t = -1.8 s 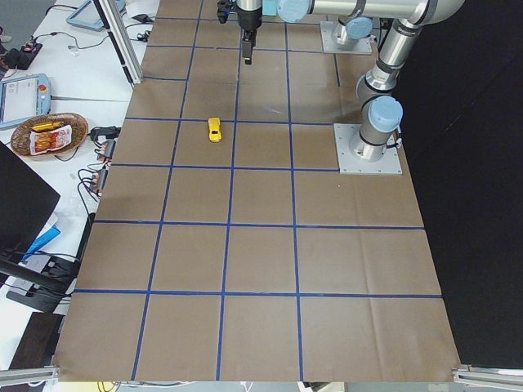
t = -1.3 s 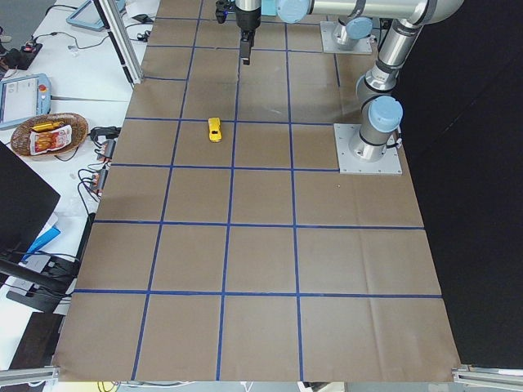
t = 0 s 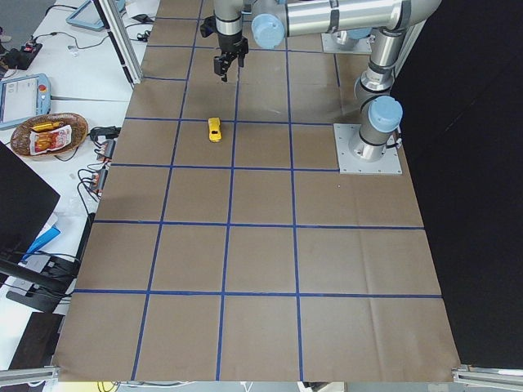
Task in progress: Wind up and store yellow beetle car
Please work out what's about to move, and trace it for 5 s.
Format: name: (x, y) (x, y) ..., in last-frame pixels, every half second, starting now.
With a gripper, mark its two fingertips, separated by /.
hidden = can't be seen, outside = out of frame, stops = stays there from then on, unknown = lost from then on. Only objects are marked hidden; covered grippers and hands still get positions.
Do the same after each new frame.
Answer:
yellow beetle toy car: (214, 129) (214, 129) (214, 129) (214, 129) (214, 129) (215, 128) (216, 128) (221, 129) (226, 130) (227, 132) (227, 135)
robot's left gripper: (225, 81)/(241, 68) (201, 103)/(221, 95) (208, 120)/(227, 114) (201, 127)/(221, 124) (205, 128)/(225, 125) (208, 130)/(226, 128) (211, 128)/(221, 127) (219, 127)/(229, 126) (224, 129)/(234, 129) (223, 130)/(233, 130) (223, 134)/(233, 134)

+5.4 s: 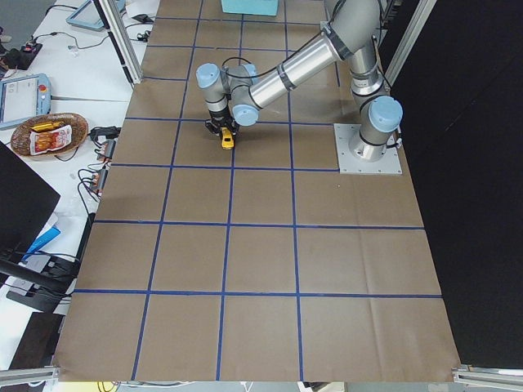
yellow beetle toy car: (226, 138) (226, 142) (226, 145) (227, 150) (228, 153) (229, 157) (229, 160) (230, 162) (230, 159) (230, 154) (229, 141)
robot's left gripper: (223, 138)/(233, 138) (223, 141)/(233, 141) (222, 144)/(233, 144) (224, 149)/(234, 148) (224, 153)/(235, 152) (225, 157)/(235, 156) (224, 159)/(235, 158) (225, 163)/(236, 161) (222, 165)/(236, 164) (214, 159)/(236, 157) (211, 141)/(233, 136)

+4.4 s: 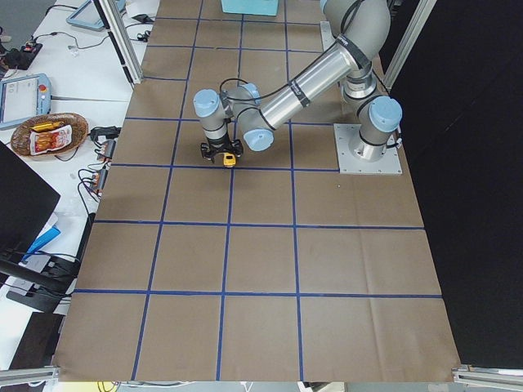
yellow beetle toy car: (230, 155) (229, 142) (228, 131) (228, 121) (227, 111) stops
robot's left gripper: (215, 161)/(237, 159) (211, 143)/(234, 138) (211, 119)/(230, 109) (226, 95)/(238, 80) (250, 77)/(251, 60) (258, 62)/(255, 45) (259, 63)/(258, 46) (259, 64)/(259, 47) (259, 64)/(260, 48) (259, 68)/(261, 52) (258, 71)/(260, 55)
robot's right gripper: outside outside outside outside outside outside outside (244, 16)/(245, 5) (237, 33)/(244, 23) (238, 35)/(247, 25) (236, 38)/(254, 33)

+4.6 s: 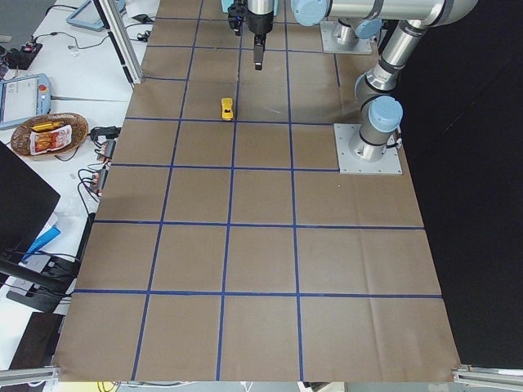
yellow beetle toy car: (227, 109) (227, 108) (227, 108) (227, 107) (227, 107) (227, 107) (227, 107) (227, 107) (227, 107) (228, 103) (228, 93)
robot's right gripper: (238, 35)/(248, 25) (235, 40)/(253, 35) (229, 60)/(249, 57) (224, 78)/(243, 75) (220, 88)/(239, 86) (220, 92)/(239, 90) (221, 97)/(239, 94) (219, 99)/(238, 97) (221, 105)/(238, 103) (225, 105)/(235, 104) (222, 96)/(233, 95)

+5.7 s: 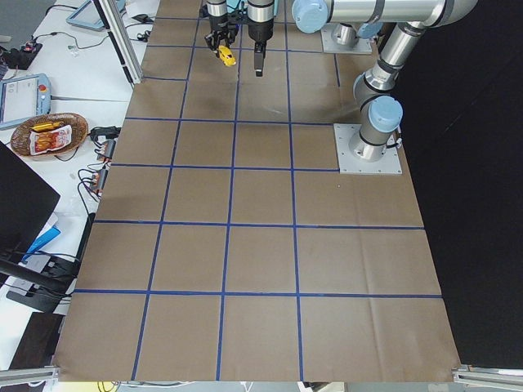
yellow beetle toy car: (226, 56) (234, 11) hidden hidden hidden hidden hidden hidden hidden hidden hidden
robot's right gripper: (219, 56)/(228, 53) (227, 17)/(234, 13) outside outside outside outside outside outside outside outside outside

